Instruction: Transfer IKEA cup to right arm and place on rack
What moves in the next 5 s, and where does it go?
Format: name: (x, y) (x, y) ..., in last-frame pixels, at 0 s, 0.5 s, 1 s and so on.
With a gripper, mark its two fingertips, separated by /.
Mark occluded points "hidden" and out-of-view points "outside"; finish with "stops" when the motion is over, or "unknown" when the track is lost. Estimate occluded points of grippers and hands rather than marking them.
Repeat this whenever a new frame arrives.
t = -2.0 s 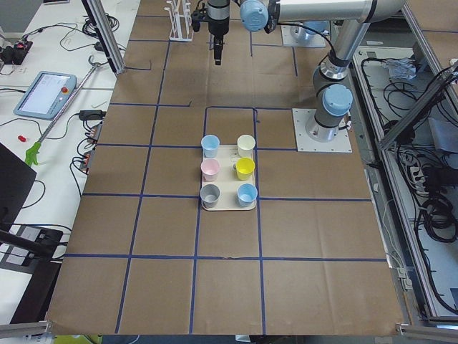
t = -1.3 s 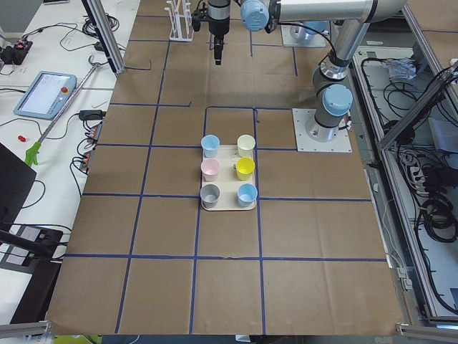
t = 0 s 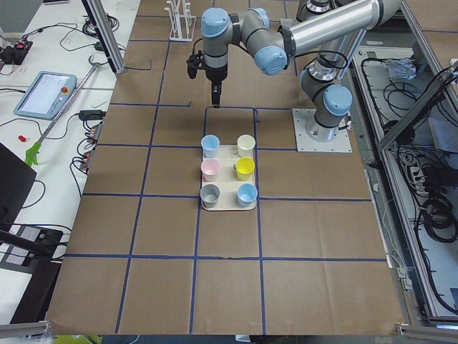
light blue cup: (210, 146) (210, 146) (210, 146) (210, 146) (210, 146) (211, 146) (211, 143) (211, 129) (202, 116) (190, 100) (174, 72)
robot's left gripper: (217, 108)/(218, 91) (214, 124)/(216, 107) (208, 139)/(209, 122) (209, 146)/(210, 129) (210, 146)/(211, 130) (211, 142)/(211, 136) (212, 137)/(212, 137) (212, 121)/(212, 120) (208, 110)/(208, 110) (189, 92)/(189, 91) (171, 61)/(171, 61)
robot's right gripper: outside outside outside outside outside outside outside outside outside outside outside/(204, 6)

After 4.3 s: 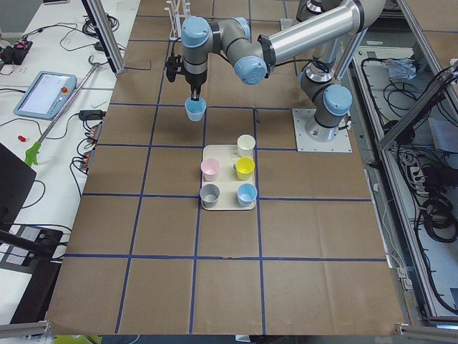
light blue cup: (195, 109) (179, 81) (164, 54) (174, 43) (185, 33) (192, 27) stops
robot's left gripper: (196, 100)/(197, 100) (175, 72)/(176, 71) (171, 46)/(171, 46) (187, 37)/(187, 37) (197, 33)/(197, 33) (203, 26)/(203, 26) stops
robot's right gripper: outside outside/(203, 4) outside/(205, 10) outside/(203, 16) (194, 2)/(203, 18) (193, 4)/(203, 21) (192, 8)/(203, 25) (190, 13)/(201, 30) (188, 17)/(199, 33) (185, 19)/(197, 35) (185, 20)/(196, 35)

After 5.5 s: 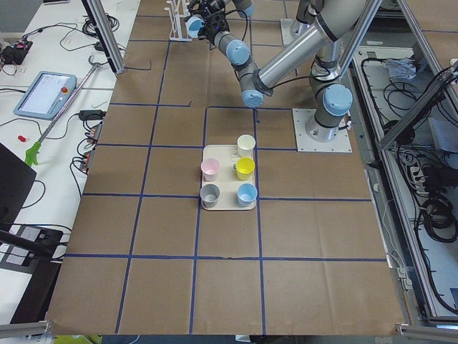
light blue cup: (195, 27) (195, 27) (195, 27) (195, 27) (188, 17) (179, 6) hidden hidden hidden hidden (170, 6)
robot's left gripper: (203, 25)/(204, 24) (202, 24)/(205, 23) (195, 28)/(211, 21) (186, 39)/(202, 30) (174, 63)/(187, 50) (168, 79)/(176, 64) (178, 71)/(183, 57) (206, 62)/(208, 48) (215, 61)/(216, 46) (224, 73)/(225, 58) (232, 100)/(233, 83)
robot's right gripper: (186, 23)/(194, 35) (186, 23)/(194, 35) (186, 23)/(194, 35) (185, 23)/(193, 35) (178, 12)/(185, 23) outside/(175, 6) outside outside outside outside (162, 4)/outside

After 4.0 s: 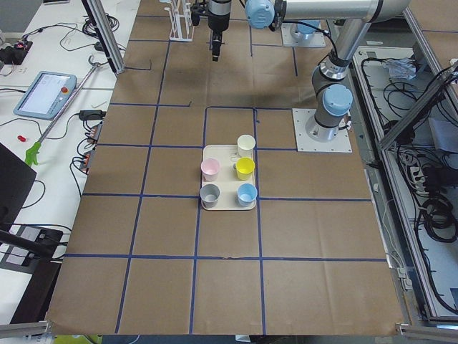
light blue cup: hidden hidden (170, 6) (169, 11) (168, 16) stops
cream cup: (246, 145) (246, 145) (246, 145) (246, 145) (246, 145) (246, 145) (246, 145) (246, 145) (242, 141) (236, 135) (230, 130)
robot's left gripper: (215, 61)/(217, 46) (225, 75)/(225, 60) (233, 102)/(233, 85) (240, 124)/(240, 106) (247, 131)/(246, 114) (247, 137)/(247, 121) (246, 144)/(246, 129) (246, 145)/(245, 131) (246, 142)/(246, 137) (242, 139)/(242, 138) (233, 124)/(233, 124)
robot's right gripper: outside outside (162, 4)/outside (163, 5)/outside (162, 2)/outside outside outside outside outside outside/(194, 5) outside/(194, 7)

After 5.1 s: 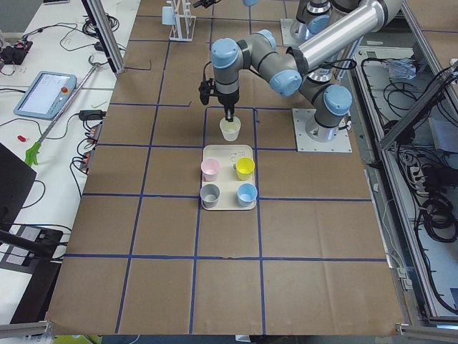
cream cup: (230, 129) (204, 109) (179, 90) (165, 72) (170, 57) (174, 43) (182, 38) (190, 34) (197, 30) stops
robot's left gripper: (231, 122)/(231, 121) (209, 107)/(209, 106) (179, 85)/(179, 84) (163, 61)/(163, 61) (167, 43)/(168, 43) (184, 39)/(184, 39) (199, 34)/(200, 34) (205, 30)/(205, 30) stops
robot's right gripper: outside/(194, 6) outside/(193, 5) outside/(193, 5) outside/(193, 5) outside/(193, 5) outside/(194, 6) outside/(196, 15) (190, 8)/(199, 24) (190, 9)/(200, 26) (192, 12)/(203, 29) (194, 18)/(206, 34)

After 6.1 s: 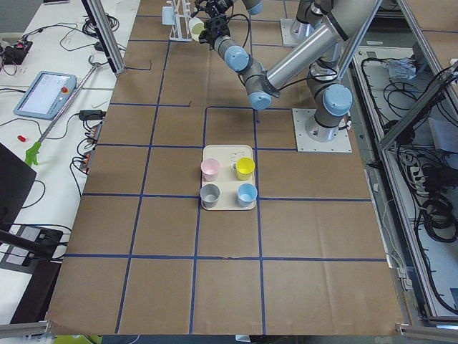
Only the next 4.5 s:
robot's left gripper: (206, 28)/(206, 27) (206, 27)/(206, 27) (206, 27)/(206, 27) (206, 27)/(206, 27) (203, 28)/(208, 25) (199, 30)/(214, 24) (196, 32)/(214, 24) (187, 47)/(204, 37) (173, 68)/(187, 56) (157, 72)/(168, 58)
robot's right gripper: (193, 19)/(204, 35) (190, 19)/(202, 35) (190, 20)/(201, 36) (190, 23)/(200, 35) (191, 24)/(199, 35) (191, 24)/(200, 36) (191, 24)/(200, 36) (183, 17)/(192, 29) outside/(178, 8) outside

